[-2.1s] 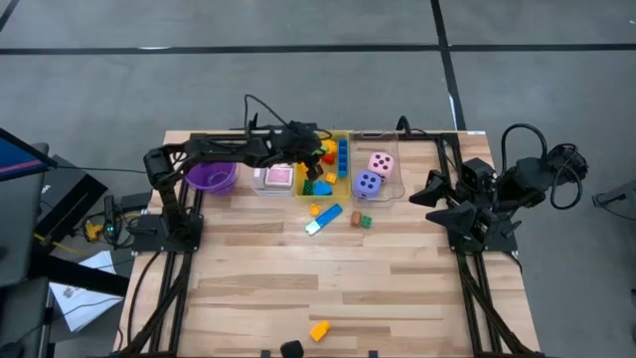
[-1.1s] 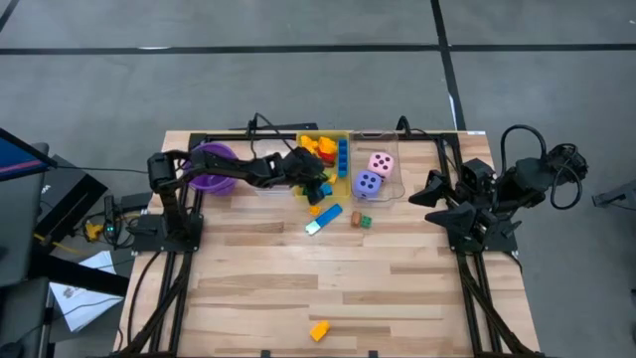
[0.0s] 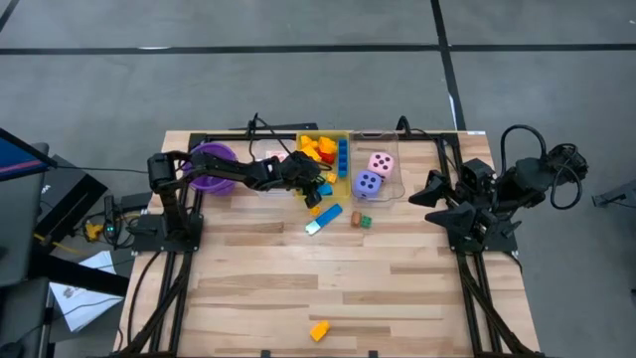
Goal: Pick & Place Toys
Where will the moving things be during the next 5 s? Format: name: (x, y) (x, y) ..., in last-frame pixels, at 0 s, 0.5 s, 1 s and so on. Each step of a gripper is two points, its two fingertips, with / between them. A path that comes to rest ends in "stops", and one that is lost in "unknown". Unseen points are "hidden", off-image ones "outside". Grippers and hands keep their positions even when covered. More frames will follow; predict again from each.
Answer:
robot's left gripper: (321, 178)/(323, 183) (321, 178)/(323, 183) (323, 174)/(327, 181) (323, 174)/(327, 182) (330, 172)/(333, 180) (336, 204)/(338, 214) (317, 268)/(317, 282) (300, 317)/(294, 338) (325, 314)/(314, 337) (326, 323)/(314, 343) (324, 311)/(315, 331)
robot's right gripper: (427, 217)/(411, 201) (427, 216)/(411, 201) (427, 217)/(411, 201) (427, 217)/(411, 201) (427, 217)/(411, 201) (425, 216)/(410, 200) (426, 216)/(410, 201) (425, 217)/(410, 201) (423, 219)/(408, 203) (421, 220)/(407, 205) (416, 225)/(402, 212)

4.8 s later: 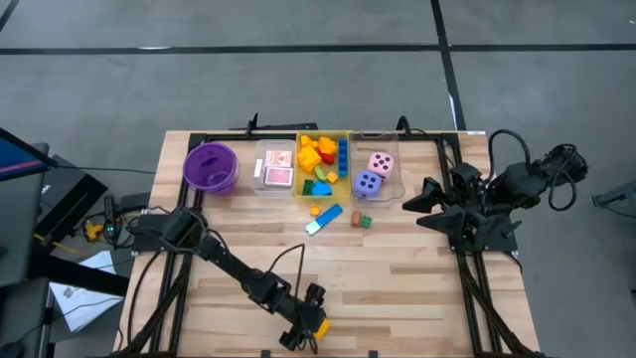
yellow sloped toy block: (320, 329) (332, 320) (332, 320) (332, 320) (332, 320) (332, 320) hidden hidden hidden hidden hidden
robot's left gripper: (325, 318)/(314, 339) (327, 304)/(323, 318) (326, 312)/(326, 312) (313, 290)/(312, 292) (294, 231)/(299, 246) (273, 189)/(284, 209) stops
robot's right gripper: (419, 221)/(405, 208) (406, 233)/(394, 219) (404, 235)/(392, 221) (388, 246)/(381, 232) (359, 278)/(359, 264) (341, 306)/(347, 294) (331, 318)/(339, 302) (329, 325)/(336, 308) (329, 328)/(337, 311) (334, 322)/(342, 306) (336, 316)/(341, 306)

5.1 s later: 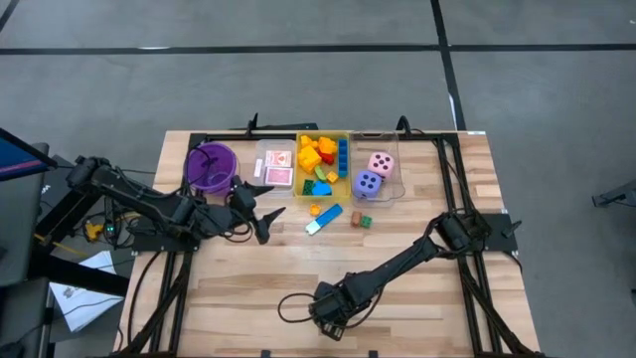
yellow sloped toy block: hidden hidden hidden (340, 167) (335, 145) (321, 128) (307, 140) (308, 142) stops
robot's left gripper: (275, 187)/(286, 207) (274, 188)/(285, 208) (275, 203)/(284, 222) (277, 224)/(283, 241) (276, 209)/(284, 225) (272, 175)/(284, 185) (269, 163)/(282, 174) (269, 162)/(283, 175) (262, 157)/(276, 170) (257, 154)/(271, 167) (257, 154)/(271, 167)
robot's right gripper: (337, 315)/(340, 307) (345, 298)/(349, 289) (356, 253)/(362, 244) (356, 200)/(364, 193) (332, 156)/(338, 150) (320, 138)/(324, 132) (308, 143)/(313, 140) (308, 141)/(314, 138) (310, 141)/(317, 138) stops

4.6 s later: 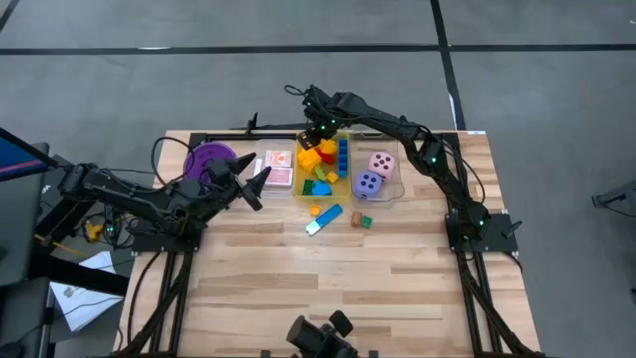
robot's left gripper: (257, 154)/(271, 167) (257, 154)/(271, 167) (258, 155)/(271, 168) (262, 160)/(273, 179) (261, 160)/(270, 180) (257, 155)/(268, 172) (253, 151)/(264, 165) (256, 154)/(266, 170) (259, 163)/(266, 182) stops
robot's right gripper: (311, 143)/(317, 139) (309, 145)/(320, 139) (309, 139)/(319, 133) (308, 142)/(320, 135) (325, 188)/(338, 177) (324, 221)/(339, 211) (376, 236)/(391, 232) (364, 227)/(379, 229) (341, 217)/(357, 221) (347, 218)/(362, 221) (347, 215)/(362, 217)

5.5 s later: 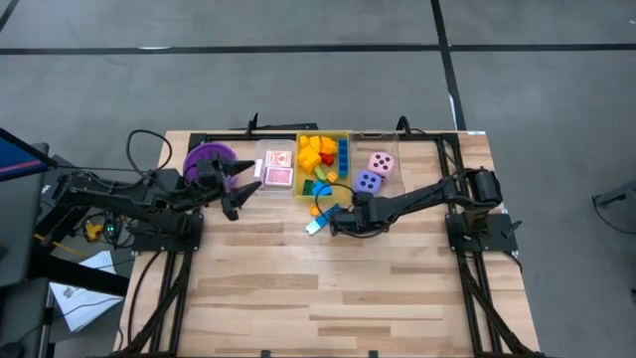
robot's right gripper: (345, 221)/(361, 223) (346, 218)/(361, 220) (344, 223)/(360, 224) (360, 224)/(377, 224) (358, 223)/(374, 221) (360, 226)/(376, 224) (360, 228)/(374, 226) (362, 230)/(371, 230) (360, 240)/(368, 239) (342, 240)/(351, 239) (321, 209)/(330, 207)

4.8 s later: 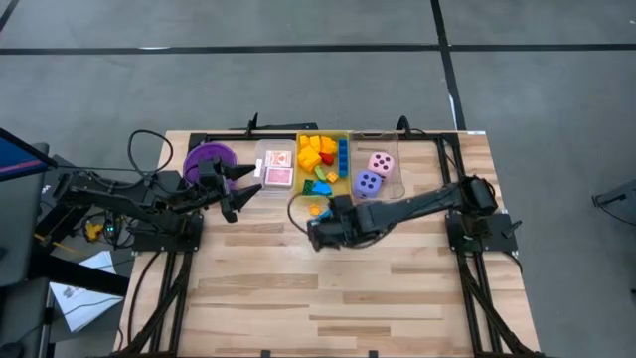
robot's left gripper: (257, 167)/(262, 185) (257, 169)/(262, 188) (258, 175)/(261, 194) stops
robot's right gripper: (328, 225)/(337, 224) (315, 186)/(325, 185) (305, 176)/(314, 176) (301, 189)/(309, 188) (301, 188)/(310, 187) (304, 183)/(312, 182) (303, 181)/(311, 179) (304, 181)/(312, 179) (306, 181)/(314, 178) (305, 185)/(313, 184) (302, 188)/(310, 186)

